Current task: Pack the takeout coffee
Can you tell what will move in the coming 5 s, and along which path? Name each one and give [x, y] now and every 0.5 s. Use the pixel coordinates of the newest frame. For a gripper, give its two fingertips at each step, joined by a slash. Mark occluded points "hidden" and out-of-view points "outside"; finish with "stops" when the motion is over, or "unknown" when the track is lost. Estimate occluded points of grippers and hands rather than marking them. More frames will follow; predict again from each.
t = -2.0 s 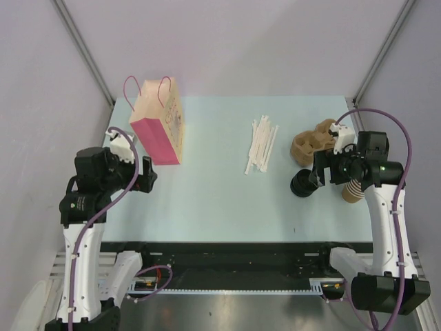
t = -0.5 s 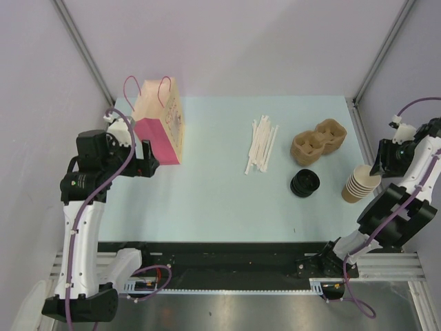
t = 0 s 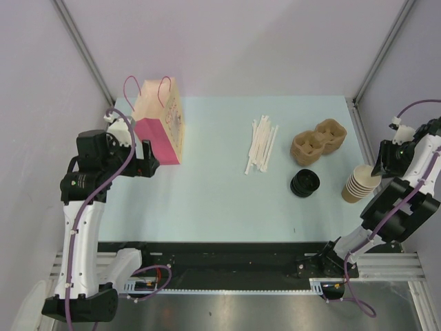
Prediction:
brown paper cup: [364, 179] [365, 177] [370, 166] [365, 152] [328, 137] [258, 171] [234, 191] [229, 194] stops
robot's left gripper: [134, 159]/[159, 162] [134, 159]/[159, 162] [137, 159]/[161, 162] [138, 157]/[162, 161] [139, 155]/[163, 159] [141, 157]/[165, 164] [148, 163]/[170, 171] [150, 162]/[172, 171] [153, 162]/[174, 171] [168, 165]/[185, 179] [173, 163]/[189, 178]
robot's right gripper: [373, 175]/[382, 177] [376, 177]/[376, 177] [388, 167]/[388, 167] [391, 155]/[391, 155] [349, 131]/[349, 131] [258, 167]/[258, 167] [238, 182]/[238, 182] [234, 187]/[239, 182] [264, 157]/[272, 150] [304, 175]/[310, 172] [300, 184]/[306, 181]

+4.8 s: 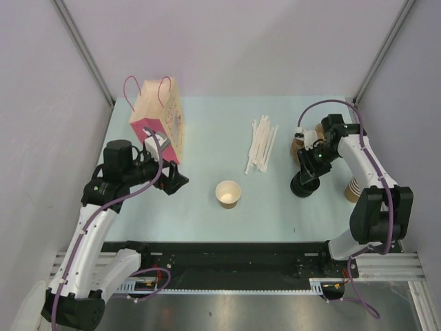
black plastic lid: [306, 181] [306, 181] [306, 181] [306, 182] [307, 182] [305, 176] [286, 181] [259, 197] [246, 210] [242, 216] [242, 200]
robot's left gripper: [171, 165]/[188, 179] [174, 163]/[190, 177] [175, 163]/[191, 177] [176, 163]/[192, 177] [177, 164]/[193, 178] [178, 164]/[193, 178] [185, 156]/[196, 181] [213, 171]/[215, 199] [242, 197]/[234, 218] [242, 210]/[238, 217] [240, 208]/[238, 214]
robot's right gripper: [302, 182]/[308, 180] [297, 184]/[303, 182] [297, 184]/[302, 182] [297, 184]/[300, 183] [299, 183]/[300, 183] [301, 181]/[301, 181] [279, 183]/[279, 182] [256, 193]/[256, 193] [244, 215]/[244, 214] [243, 222]/[243, 222] [252, 180]/[252, 170]

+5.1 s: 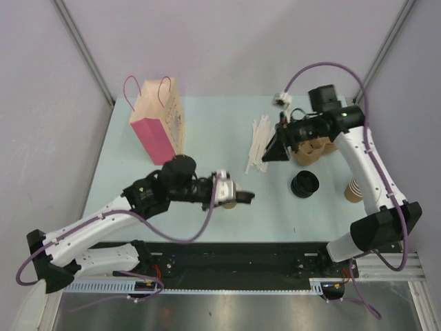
black plastic lid: [242, 197] [224, 157] [217, 157] [218, 157] [219, 159] [222, 162] [225, 165] [227, 181] [227, 193] stops
robot's left gripper: [236, 193]/[237, 199] [222, 159]/[224, 161] [216, 160]/[218, 160] [216, 159]/[218, 159] [217, 159]/[218, 159] [217, 158]/[218, 158] [206, 162]/[212, 161] [190, 169]/[199, 176] [190, 173]/[199, 181] stops
robot's right gripper: [261, 160]/[265, 151] [255, 142]/[267, 132] [236, 150]/[243, 143] [230, 147]/[237, 141] [224, 152]/[228, 148] [225, 150]/[228, 148] [231, 152]/[231, 152] [227, 180]/[227, 180] [231, 182]/[231, 182] stops

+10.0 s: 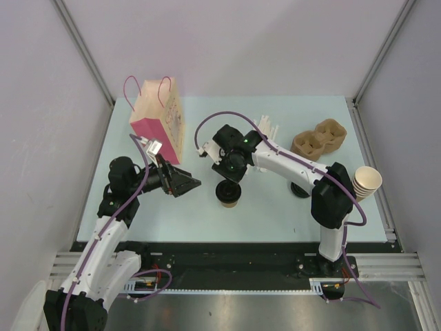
robot's left gripper: [191, 175]/[200, 181] [191, 175]/[200, 181] [191, 173]/[200, 180] [220, 189]/[221, 190] [231, 188]/[231, 188] stops
robot's right gripper: [232, 183]/[234, 180] [231, 182]/[234, 177] [234, 170]/[239, 161] [240, 181]/[241, 180] [232, 185]/[232, 185] [231, 190]/[231, 190] [232, 190]/[232, 190] stops

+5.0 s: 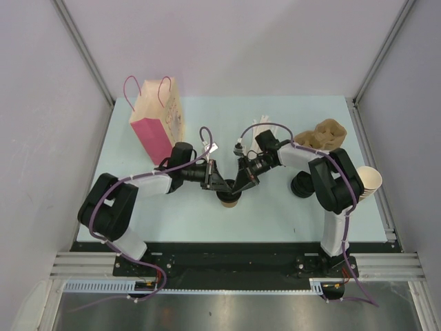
robot's right gripper: [231, 193]/[231, 193] [231, 190]/[231, 190] [232, 189]/[232, 189] [234, 188]/[234, 188] [236, 190]/[236, 190] [237, 185]/[237, 185] [237, 186]/[237, 186] [238, 185]/[239, 185] [243, 186]/[245, 185] [242, 187]/[243, 187] [241, 189]/[242, 188]

